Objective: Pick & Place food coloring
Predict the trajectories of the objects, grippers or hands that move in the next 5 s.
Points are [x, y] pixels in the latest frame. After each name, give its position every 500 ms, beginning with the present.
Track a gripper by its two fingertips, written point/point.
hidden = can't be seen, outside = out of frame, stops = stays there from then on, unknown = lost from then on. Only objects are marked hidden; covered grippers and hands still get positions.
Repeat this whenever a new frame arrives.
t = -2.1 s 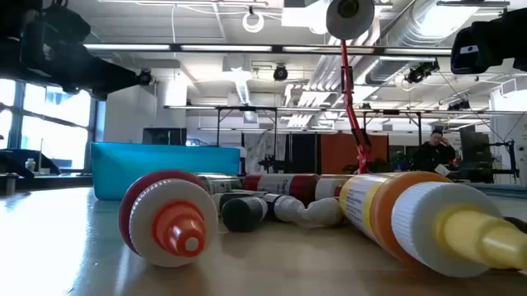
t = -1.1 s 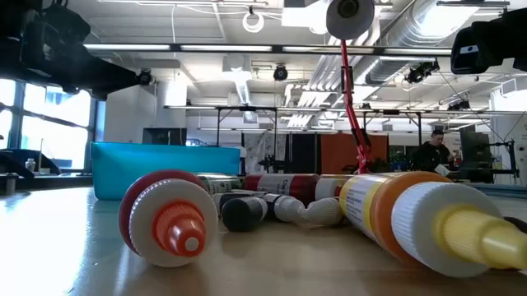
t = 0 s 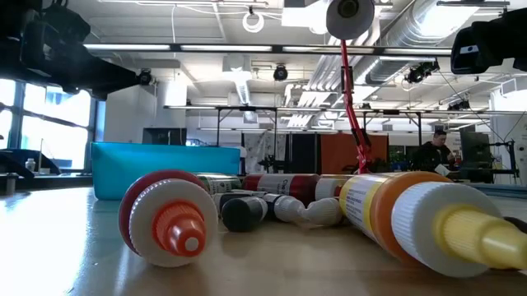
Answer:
robot's right gripper: [505, 19]/[475, 27] [505, 19]/[475, 27] [505, 19]/[475, 27] [505, 19]/[475, 27] [505, 19]/[475, 27] [505, 19]/[475, 27] [505, 19]/[475, 27] [505, 19]/[475, 27] [477, 26]/[456, 31] outside outside

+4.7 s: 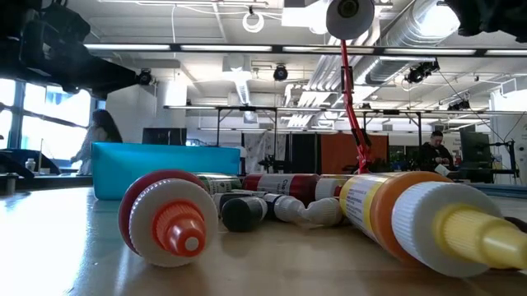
yellow food coloring bottle: [359, 186] [359, 186] [359, 186] [359, 186] [359, 186] [359, 186] [359, 186] [359, 186] [333, 142] [307, 97] [285, 104]
robot's right gripper: outside outside/[383, 4] [376, 44]/[367, 52] [382, 131]/[369, 137] [413, 203]/[396, 201] [411, 203]/[394, 203] [402, 193]/[386, 194] [403, 198]/[389, 199] [380, 173]/[369, 175] [355, 126]/[346, 125] [304, 87]/[297, 85]

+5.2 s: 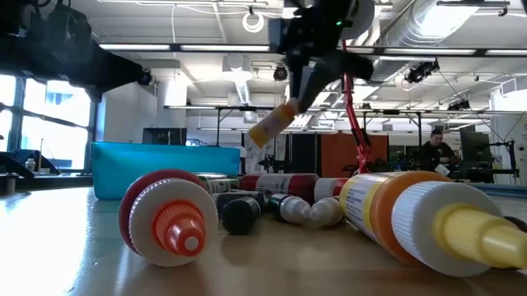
yellow food coloring bottle: [277, 120] [240, 123] [238, 121] [222, 125] [212, 119] [223, 137] [234, 155] [240, 160] [233, 158] stops
teal plastic bin: [166, 171] [166, 170] [158, 171] [148, 171] [147, 171] [161, 171] [175, 171] [183, 170] stops
robot's left gripper: [144, 78]/[143, 73] [144, 79]/[143, 73] [144, 79]/[143, 73] [144, 79]/[143, 74] [144, 79]/[143, 74] [144, 79]/[143, 74] [144, 79]/[143, 74] [144, 79]/[143, 74] [144, 79]/[143, 74] [144, 78]/[143, 72] [143, 63]/[139, 55]
robot's right gripper: [299, 112]/[291, 107] [259, 110]/[248, 104] [255, 100]/[243, 95] [243, 98]/[229, 93] [236, 98]/[222, 91] [248, 120]/[233, 115] [253, 137]/[239, 134] [249, 138]/[233, 134] [248, 126]/[231, 121] [261, 73]/[248, 62] [307, 44]/[298, 52]

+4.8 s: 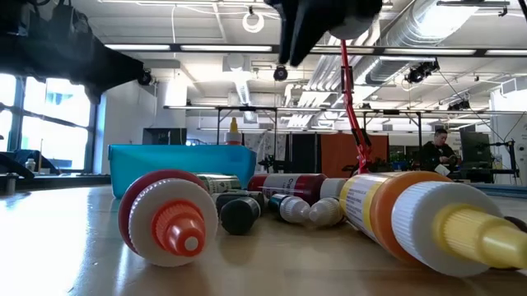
red food coloring bottle: [167, 216] [167, 216] [167, 216] [167, 216] [167, 216] [167, 216] [145, 212] [132, 208] [140, 206] [135, 206] [140, 204]
robot's left gripper: [144, 74]/[143, 68] [142, 35]/[136, 24] [158, 9]/[144, 0] [151, 19]/[124, 9] [197, 43]/[142, 19] [188, 52]/[70, 19] [243, 126]/[108, 127] [204, 182]/[79, 198] [181, 193]/[59, 210] [198, 232]/[92, 258] [181, 235]/[119, 250]
robot's right gripper: [294, 61]/[285, 60] [339, 55]/[326, 63] [344, 105]/[338, 113] [348, 116]/[350, 122] [342, 74]/[342, 87] [338, 71]/[339, 83] [341, 59]/[340, 73] [336, 45]/[334, 59] stops

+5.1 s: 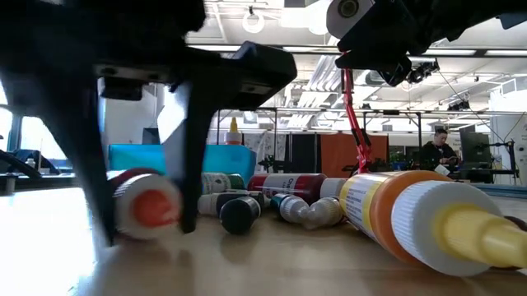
red food coloring bottle: [142, 203] [203, 49] hidden [200, 12] [219, 60] [223, 100] [222, 137] [232, 157] [245, 158] [251, 157] [236, 155]
teal plastic bin: [182, 171] [182, 171] [182, 171] [182, 171] [182, 171] [182, 171] [182, 171] [182, 171] [191, 171] [196, 171] [176, 171]
robot's left gripper: [186, 227]/[135, 238] [280, 33]/[248, 18] outside outside [219, 56]/[219, 49] [234, 80]/[240, 76] [225, 114]/[235, 113] [234, 128]/[244, 127] [253, 138]/[262, 136] [253, 140]/[265, 138] [261, 134]/[276, 129]

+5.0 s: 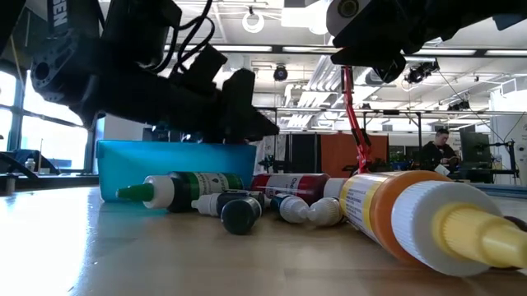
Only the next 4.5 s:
teal plastic bin: [176, 171] [175, 171] [175, 171] [175, 171] [175, 171] [177, 171] [179, 171] [188, 171] stops
robot's left gripper: [261, 134]/[276, 129] [265, 86]/[279, 78] [218, 62]/[225, 61] [193, 153]/[193, 153] [211, 173]/[211, 173] [220, 167]/[220, 167] [222, 172]/[222, 172] [235, 175]/[235, 175] [228, 180]/[228, 180] [223, 158]/[223, 158]
robot's right gripper: [332, 44]/[330, 57] [332, 44]/[330, 57] [332, 44]/[330, 57] [327, 49]/[327, 61] [323, 55]/[323, 65] stops

